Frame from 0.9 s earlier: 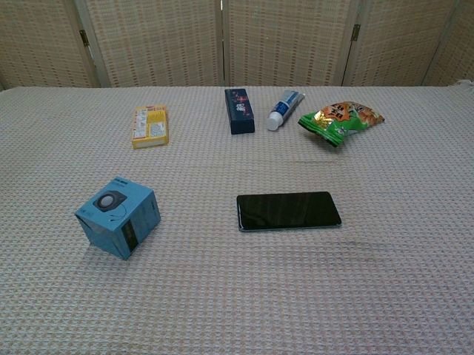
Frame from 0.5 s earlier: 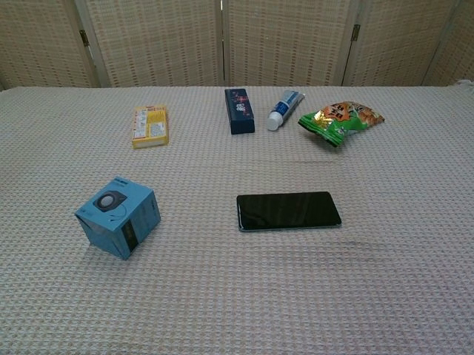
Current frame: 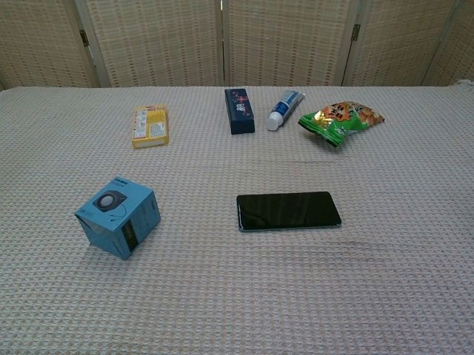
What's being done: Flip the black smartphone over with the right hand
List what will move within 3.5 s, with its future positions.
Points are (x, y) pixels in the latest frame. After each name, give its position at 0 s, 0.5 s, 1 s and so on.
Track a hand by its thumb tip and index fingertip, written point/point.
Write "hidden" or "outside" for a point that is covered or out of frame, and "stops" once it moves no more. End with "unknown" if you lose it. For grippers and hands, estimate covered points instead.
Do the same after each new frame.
black smartphone with teal back: (288, 212) (288, 212) (288, 212) (288, 212) (288, 209) (286, 206) (295, 200) (294, 205)
right robot hand: outside (377, 209)/(338, 149) (322, 222)/(290, 174) (313, 232)/(283, 186) (308, 231)/(283, 193) (303, 220)/(284, 194) (309, 188)/(293, 182) (309, 163)/(298, 167)

